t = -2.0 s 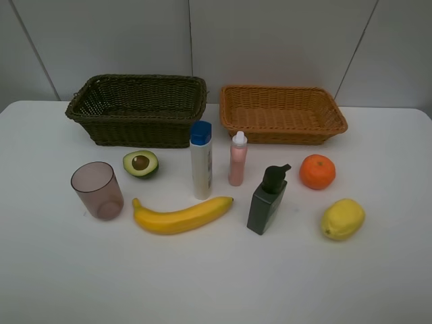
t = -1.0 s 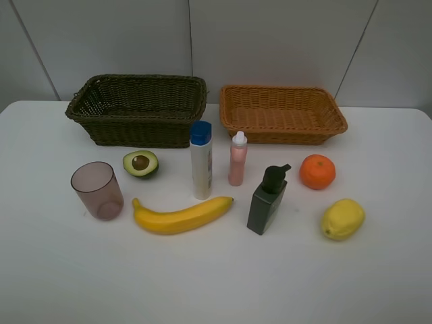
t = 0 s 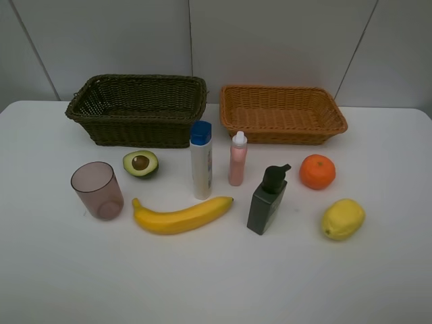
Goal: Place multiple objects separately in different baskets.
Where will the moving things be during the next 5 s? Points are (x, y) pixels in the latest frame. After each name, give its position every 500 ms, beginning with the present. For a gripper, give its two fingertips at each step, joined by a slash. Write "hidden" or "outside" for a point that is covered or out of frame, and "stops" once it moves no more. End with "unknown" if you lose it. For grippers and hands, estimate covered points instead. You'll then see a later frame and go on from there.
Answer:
black robot gripper: outside outside outside outside (411, 199)/(413, 140) (378, 218)/(365, 162) (362, 242)/(353, 190) (350, 246)/(341, 198) (348, 247)/(339, 202) (347, 239)/(340, 205) (352, 238)/(344, 204)

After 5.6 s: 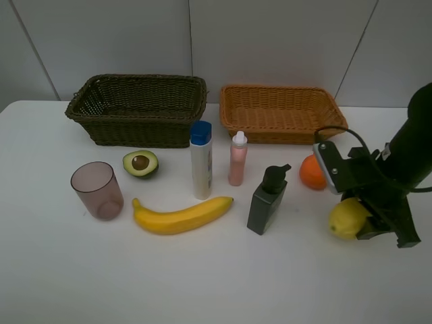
yellow lemon: (350, 217) (361, 174) (336, 110) (304, 92) (299, 101) (297, 105) (294, 105) (290, 105) (286, 105) stops
black robot gripper: (357, 237)/(348, 202) (367, 194)/(357, 158) (339, 129)/(335, 95) (308, 107)/(308, 81) (303, 114)/(303, 90) (300, 117)/(301, 94) (299, 117)/(300, 92) (298, 116)/(300, 88) (297, 115)/(300, 84) (299, 118)/(301, 87) (311, 124)/(311, 91)

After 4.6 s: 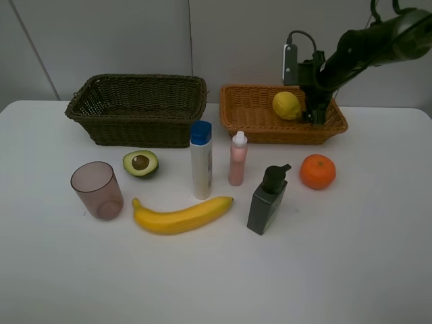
black robot gripper: (299, 119)/(302, 88) (314, 126)/(313, 92) (329, 133)/(324, 97) (332, 144)/(328, 108) (321, 167)/(321, 131) (314, 178)/(316, 142) (311, 183)/(314, 147) (309, 188)/(312, 152) (308, 188)/(312, 154) (312, 187)/(316, 157) (312, 187)/(316, 157)

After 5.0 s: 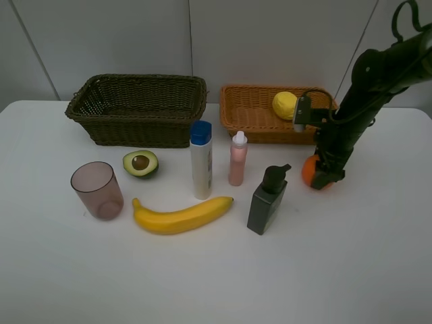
orange fruit: (319, 171) (322, 169) (329, 150) (323, 132) (313, 117) (302, 103) (301, 106) (296, 118) stops
black robot gripper: (312, 187)/(316, 157) (315, 185)/(319, 155) (321, 167)/(326, 135) (315, 150)/(320, 119) (304, 134)/(310, 106) (293, 119)/(300, 93) (293, 120)/(301, 93) (292, 124)/(302, 90) (292, 124)/(302, 90) (289, 121)/(301, 87) (304, 110)/(313, 75)

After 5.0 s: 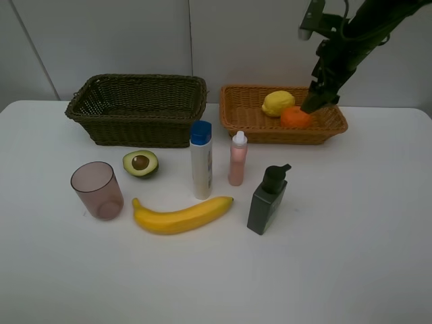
black robot gripper: (301, 110)/(312, 75) (334, 111)/(329, 71) (337, 143)/(311, 95) (339, 172)/(302, 124) (320, 189)/(281, 141) (299, 199)/(263, 155) (290, 206)/(257, 164) (286, 211)/(256, 169) (285, 212)/(257, 169) (284, 213)/(257, 169) (276, 216)/(249, 172)

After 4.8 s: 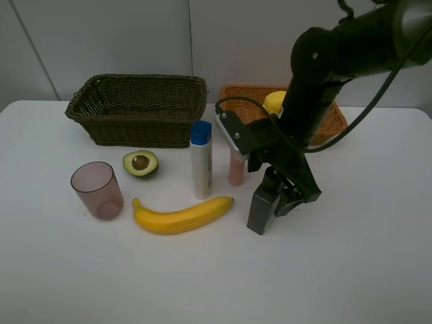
dark green pump bottle: (267, 200) (267, 200) (267, 200) (264, 197) (263, 195) (266, 194) (268, 188) (256, 145) (256, 116) (260, 103) (232, 57)
black robot gripper: (276, 216)/(249, 171) (275, 217)/(248, 172) (273, 215)/(249, 175) (269, 209)/(253, 181) (267, 206)/(256, 185) (270, 204)/(259, 183) (272, 195)/(260, 175) (260, 153)/(250, 135) (258, 125)/(250, 107) (262, 114)/(253, 95) (231, 70)/(225, 53)

